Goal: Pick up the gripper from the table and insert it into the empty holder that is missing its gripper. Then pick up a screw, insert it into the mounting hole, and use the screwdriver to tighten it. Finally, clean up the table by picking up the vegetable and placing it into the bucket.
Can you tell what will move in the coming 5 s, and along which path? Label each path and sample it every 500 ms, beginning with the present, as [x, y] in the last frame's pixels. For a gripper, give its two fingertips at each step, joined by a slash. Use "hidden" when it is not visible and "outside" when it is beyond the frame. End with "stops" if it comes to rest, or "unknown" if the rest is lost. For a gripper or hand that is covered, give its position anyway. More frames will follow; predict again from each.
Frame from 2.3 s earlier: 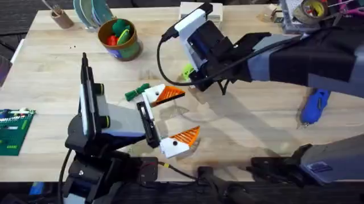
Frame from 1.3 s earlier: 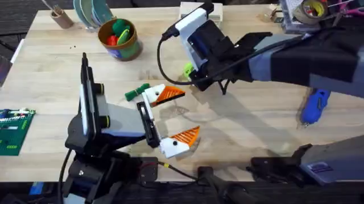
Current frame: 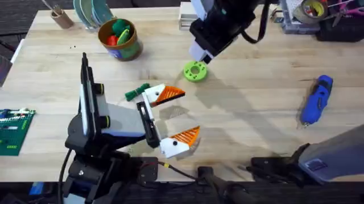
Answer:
right gripper: [198, 58]/[200, 57] [180, 67]/[181, 66] [168, 81]/[169, 80] [158, 92]/[160, 91] [157, 93]/[159, 92] [156, 93]/[158, 92] [156, 93]/[158, 92] [156, 93]/[158, 92] [155, 93]/[157, 92] [149, 98]/[163, 90] [156, 75]/[185, 57]

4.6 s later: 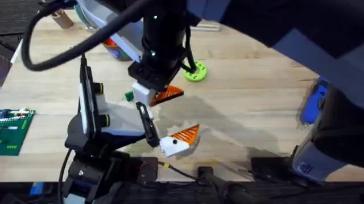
small black screw: hidden [157, 93] [159, 99] [161, 106] [163, 109] stops
left gripper: [184, 92]/[199, 124] [185, 93]/[200, 126] [188, 99]/[197, 119] [191, 104]/[194, 113] [192, 108]/[192, 109] stops
right gripper: [148, 99]/[165, 89] [158, 70]/[191, 49] [200, 66]/[235, 55] [242, 63]/[280, 62] [284, 65]/[320, 78] [314, 71]/[342, 96] [311, 76]/[340, 97] [303, 81]/[334, 97] [303, 84]/[334, 100] [300, 86]/[331, 100] [300, 86]/[330, 99]

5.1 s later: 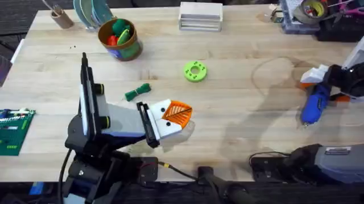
blue electric screwdriver: [316, 100] [317, 100] [317, 100] [319, 98] [331, 81] [342, 54] [295, 38] [247, 23] [201, 25] [172, 35] [151, 46]
right gripper: [300, 86]/[330, 99] [305, 88]/[326, 98] [310, 89]/[326, 98] [316, 86]/[331, 95] [337, 60]/[351, 70] [357, 23]/[363, 33] [303, 13]/[312, 20] [249, 4]/[260, 6] [193, 3]/[204, 0] [154, 11]/[164, 1] [131, 42]/[142, 17]

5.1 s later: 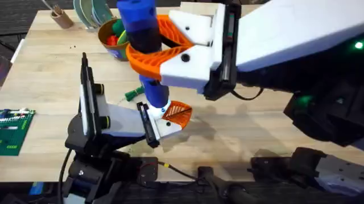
blue electric screwdriver: [147, 48] [150, 56] [150, 57] [150, 57] [150, 58] [150, 59] [166, 39] [192, 40] [230, 39] hidden hidden
right gripper: [127, 48]/[138, 20] [133, 54]/[143, 27] [133, 55]/[143, 28] [133, 56]/[143, 29] [133, 56]/[143, 31] [133, 57]/[143, 32] [150, 32]/[160, 9] [177, 32]/[187, 15] [221, 44]/[225, 32] [210, 56]/[219, 38] [208, 59]/[220, 37]

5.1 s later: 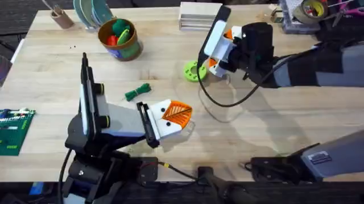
small black screw: [163, 109] [159, 99] [158, 95] [157, 93] hidden hidden hidden hidden hidden hidden hidden
left gripper: [192, 108]/[192, 109] [188, 100]/[196, 120] [186, 96]/[198, 123] [181, 90]/[196, 121] [169, 82]/[186, 108] [158, 74]/[176, 96] [145, 75]/[166, 97] [134, 80]/[159, 105] [135, 82]/[157, 102] [138, 86]/[152, 98] [138, 83]/[146, 89]
right gripper: [208, 60]/[221, 36] [213, 30]/[234, 15] [206, 43]/[230, 31] [201, 52]/[227, 41] [201, 52]/[227, 41] [201, 53]/[227, 42] [201, 53]/[226, 43] [201, 54]/[224, 45] [202, 56]/[220, 48] stops

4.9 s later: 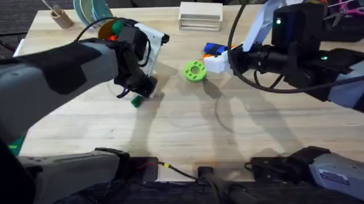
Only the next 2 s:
green toy vegetable bundle: [142, 95] [130, 63] [118, 31] [114, 33] [110, 35]
left gripper: [140, 89]/[148, 95] [128, 58]/[136, 63] [115, 28]/[123, 31] [103, 31]/[126, 24] [90, 34]/[129, 16]

